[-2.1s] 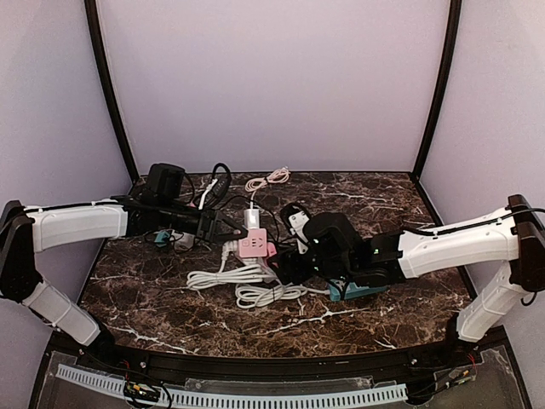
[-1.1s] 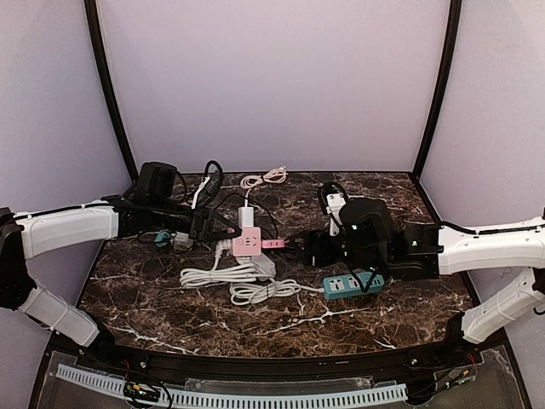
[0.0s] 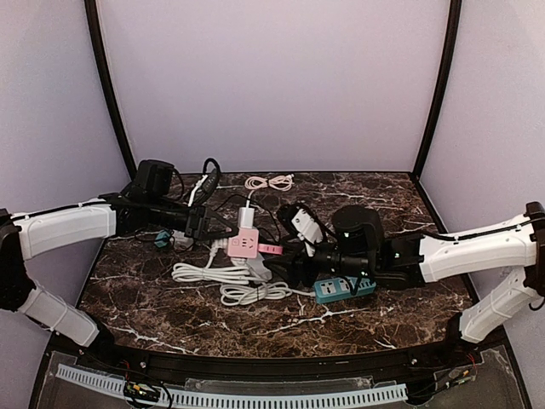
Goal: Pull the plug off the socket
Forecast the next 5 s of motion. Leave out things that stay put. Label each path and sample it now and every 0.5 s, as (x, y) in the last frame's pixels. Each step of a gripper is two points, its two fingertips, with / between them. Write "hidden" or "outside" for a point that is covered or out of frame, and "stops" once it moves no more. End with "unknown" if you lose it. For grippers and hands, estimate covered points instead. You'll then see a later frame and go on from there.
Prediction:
pink cube socket: (243, 244) (243, 248) (243, 249) stops
white charger plug with pink cable: (246, 217) (248, 222) (249, 223) (250, 227) (252, 231) (253, 233) (252, 231) (253, 230) (253, 234) (253, 235) (252, 228)
teal power strip: (345, 288) (345, 291) (345, 291) (345, 293) (345, 296) stops
white power strip: (259, 268) (260, 273) (261, 274) (262, 277) (263, 281) (264, 284) (263, 283) (263, 282) (263, 284) (262, 286) (264, 281)
robot's left gripper: (235, 230)/(237, 231) (236, 234)/(237, 236) (237, 236)/(237, 236) (238, 238)/(238, 238) (239, 243)/(239, 242) (240, 245)/(240, 244) (240, 244)/(240, 243) (239, 241)/(240, 240) (238, 244)/(239, 243) (238, 245)/(238, 243) (238, 240)/(238, 238)
robot's right gripper: (265, 263)/(280, 243) (262, 263)/(272, 244) (261, 264)/(265, 252) (263, 262)/(265, 256) (263, 271)/(265, 265) (264, 272)/(265, 266) (264, 269)/(266, 263) (264, 268)/(266, 262) (261, 274)/(263, 268) (262, 275)/(263, 269) (265, 265)/(267, 260)

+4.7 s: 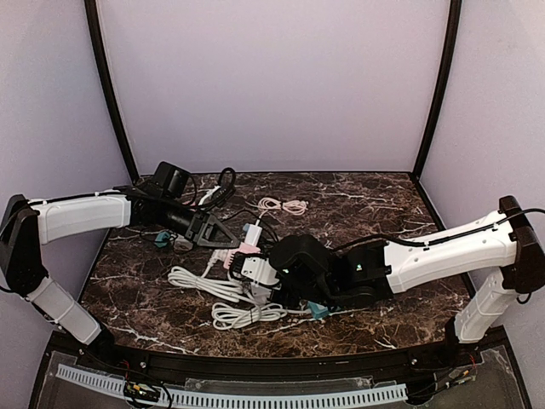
pink cube socket: (242, 258) (244, 251) (242, 251) (241, 251) (241, 248) (241, 245) (240, 246) (238, 250) (238, 246) (230, 233) (229, 232)
white charger plug with pink cable: (253, 235) (251, 225) (250, 225) (250, 227) (249, 224) (248, 219) (247, 220) (248, 226) (246, 222) (233, 210) (233, 208)
white power strip: (261, 287) (266, 278) (266, 278) (265, 281) (265, 277) (267, 269) (267, 272) (265, 282) (268, 279) (270, 265) (272, 260)
robot's left gripper: (238, 245)/(238, 243) (238, 239)/(238, 237) (237, 238)/(237, 236) (236, 239)/(236, 236) (235, 239)/(235, 236) (235, 234)/(235, 232) (235, 235)/(235, 232) (234, 239)/(233, 235) (233, 236)/(233, 232) (222, 226)/(226, 223) (220, 222)/(224, 219)
robot's right gripper: (262, 274)/(264, 268) (266, 263)/(268, 257) (264, 264)/(267, 258) (260, 269)/(262, 263) (261, 267)/(263, 261) (265, 256)/(268, 251) (263, 260)/(266, 254) (259, 269)/(261, 263) (263, 263)/(265, 257) (275, 263)/(278, 257) (314, 223)/(318, 221)

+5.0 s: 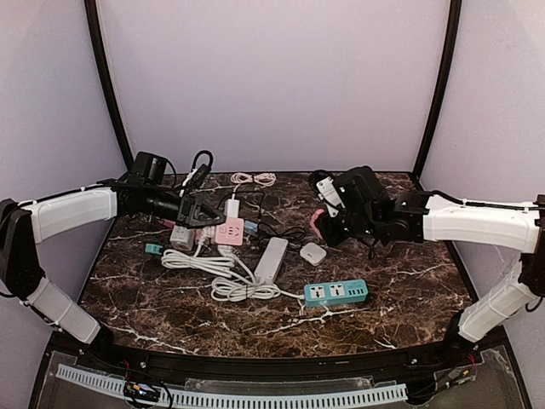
pink cube socket: (229, 232) (230, 231) (230, 231) (233, 235) (238, 241) (242, 243) (243, 244) (244, 246) (244, 247) stops
small pink plug adapter: (319, 223) (331, 242) (337, 253) (339, 257) stops
white charger plug with pink cable: (232, 208) (232, 208) (232, 208) (236, 211) (241, 216) (247, 217) (251, 216) (253, 218) stops
teal power strip: (336, 292) (335, 292) (335, 292) (335, 292) (338, 293) (344, 294) (347, 296) stops
white power strip: (272, 260) (272, 258) (272, 257) (273, 258) (274, 260) (278, 265) (282, 272) (286, 277) stops
robot's left gripper: (220, 221)/(224, 219) (221, 221)/(225, 219) (221, 221)/(225, 219) (224, 222)/(228, 222) (229, 227)/(232, 230) (236, 230)/(236, 232) (240, 228)/(237, 230) (242, 230)/(237, 232) (243, 232)/(238, 234) stops
robot's right gripper: (316, 224)/(321, 221) (327, 242)/(331, 242) (329, 249)/(340, 248) (334, 235)/(356, 234) (319, 207)/(333, 200) (269, 233)/(277, 225) (256, 228)/(267, 223) (248, 217)/(260, 215) (246, 213)/(251, 213) stops

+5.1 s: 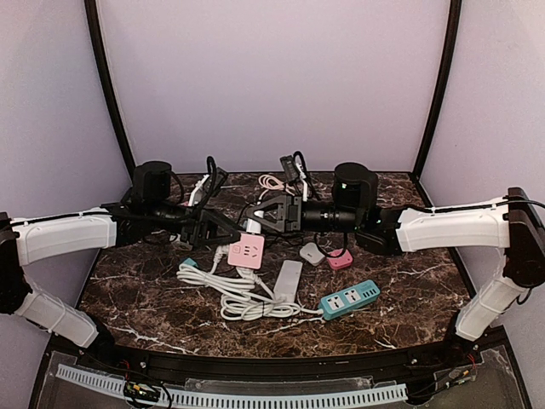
white charger plug with pink cable: (255, 222) (255, 226) (255, 228) (260, 226) (261, 229) (261, 231) (263, 229) (265, 229) stops
robot's right gripper: (249, 212)/(254, 214) (247, 218)/(253, 216) (247, 219)/(256, 216) (254, 215)/(261, 216) (256, 219)/(264, 218) (254, 221)/(264, 216) (259, 218)/(268, 216) (261, 217)/(269, 216) (258, 222)/(267, 218) (260, 220)/(270, 216) (267, 219)/(274, 218)

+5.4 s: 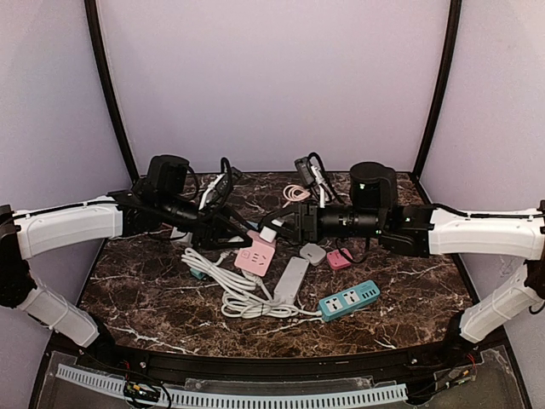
pink cube socket: (255, 254) (254, 257) (254, 256) (250, 255) (248, 256) (246, 250) (244, 244) stops
white charger plug with pink cable: (270, 231) (268, 235) (269, 233) (279, 218) (287, 209) (296, 225) (310, 242) (321, 249) (326, 250) stops
robot's left gripper: (253, 233)/(250, 241) (252, 236)/(249, 244) (252, 235)/(249, 243) (252, 233)/(249, 240) (245, 238)/(245, 243) (241, 233)/(241, 236) (237, 227)/(239, 229) stops
robot's right gripper: (268, 220)/(275, 218) (265, 224)/(274, 219) (264, 222)/(274, 217) (271, 215)/(279, 214) (283, 198)/(291, 200) (293, 211)/(303, 213) (308, 238)/(319, 239) (316, 243)/(327, 244) (311, 239)/(335, 241) (320, 219)/(347, 222) (325, 216)/(351, 218)

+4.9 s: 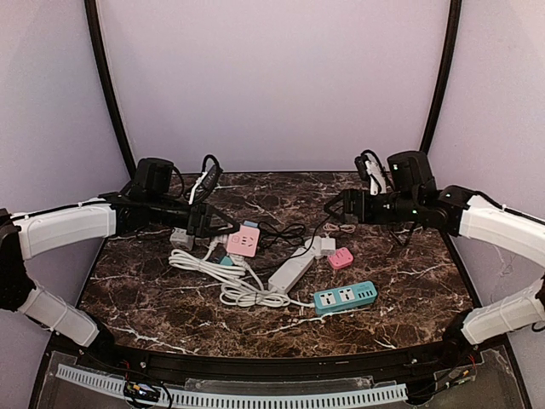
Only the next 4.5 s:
pink cube socket: (243, 240) (243, 240) (244, 235) (246, 229) (248, 222) (248, 224) (250, 218) (255, 213) (253, 216) (251, 216)
teal power strip: (345, 297) (345, 297) (345, 296) (345, 295) (346, 294) (346, 294) (349, 294) (356, 295) (356, 296) (353, 298)
white power strip: (291, 270) (291, 270) (292, 267) (292, 264) (293, 261) (293, 261) (297, 261) (307, 266) (307, 270) (305, 274)
robot's left gripper: (234, 224)/(238, 226) (234, 224)/(238, 227) (235, 225)/(238, 227) (237, 210)/(241, 211) (239, 206)/(242, 206) (238, 209)/(242, 210) (244, 198)/(245, 197) (252, 198)/(247, 198) (252, 200)/(246, 201) (251, 201)/(244, 202)
robot's right gripper: (326, 208)/(351, 211) (317, 250)/(340, 251) (313, 246)/(319, 246) (306, 222)/(319, 227) (313, 272)/(332, 278) (317, 267)/(327, 276) (295, 208)/(305, 208) (268, 217)/(280, 214) (253, 223)/(263, 222) (252, 219)/(258, 219)

